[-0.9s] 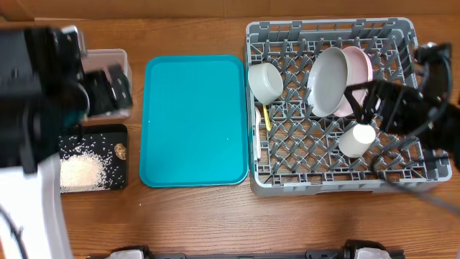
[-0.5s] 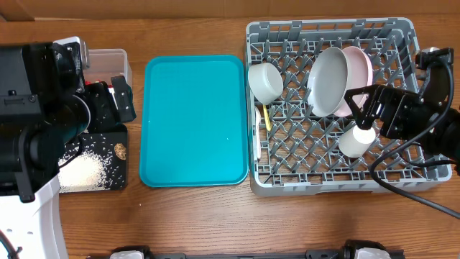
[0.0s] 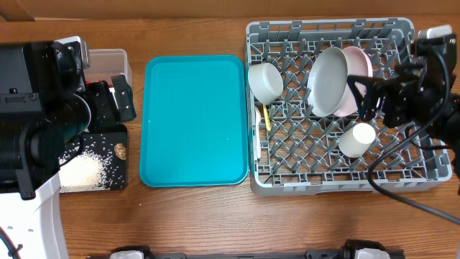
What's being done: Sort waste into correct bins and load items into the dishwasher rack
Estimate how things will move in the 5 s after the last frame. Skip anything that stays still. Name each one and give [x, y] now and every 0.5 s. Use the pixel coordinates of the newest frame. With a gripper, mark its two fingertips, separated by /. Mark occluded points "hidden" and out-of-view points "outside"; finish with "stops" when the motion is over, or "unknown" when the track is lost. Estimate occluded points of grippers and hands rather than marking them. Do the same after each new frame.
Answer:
robot's left gripper: [82, 102]/[131, 92] [82, 102]/[132, 92] [82, 102]/[132, 92] [82, 102]/[132, 92] [82, 102]/[132, 92] [74, 88]/[134, 98] [111, 152]/[158, 161] [127, 148]/[167, 155] stops
robot's right gripper: [348, 80]/[393, 69] [324, 124]/[364, 110] [315, 154]/[352, 141] stops

